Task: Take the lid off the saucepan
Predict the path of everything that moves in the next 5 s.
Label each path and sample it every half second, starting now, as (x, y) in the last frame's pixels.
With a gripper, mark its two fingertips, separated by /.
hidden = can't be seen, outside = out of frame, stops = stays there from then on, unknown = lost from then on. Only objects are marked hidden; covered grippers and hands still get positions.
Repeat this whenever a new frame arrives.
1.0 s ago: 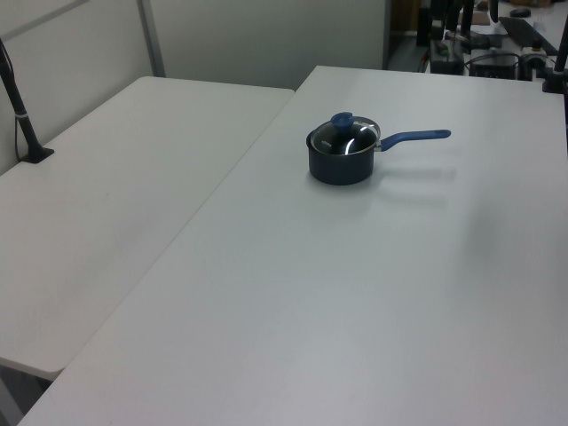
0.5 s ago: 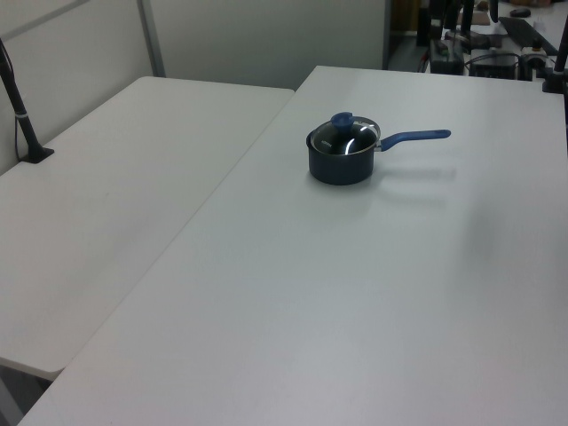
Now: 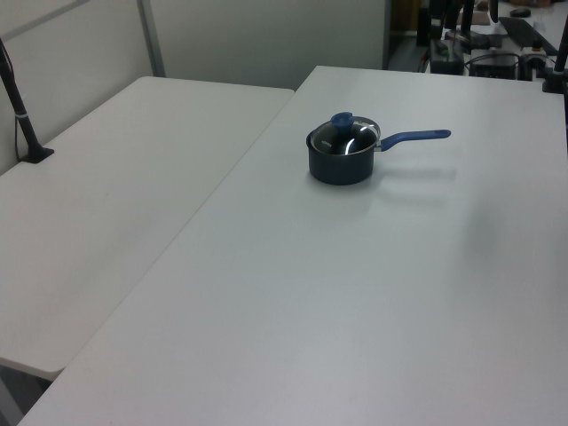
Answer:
glass lid with blue knob: (345, 135) (345, 135) (345, 135) (345, 135) (342, 137) (342, 130) (356, 101) (403, 116) (436, 162) (441, 205) (435, 217)
gripper: (450, 30)/(436, 39) (426, 37)/(409, 47) (388, 75)/(360, 84) (365, 112)/(335, 120) (359, 128)/(330, 136) (352, 123)/(333, 127) (363, 93)/(346, 100) (403, 99)/(398, 110) (438, 152)/(437, 165) (443, 195)/(441, 209) (438, 198)/(432, 218)

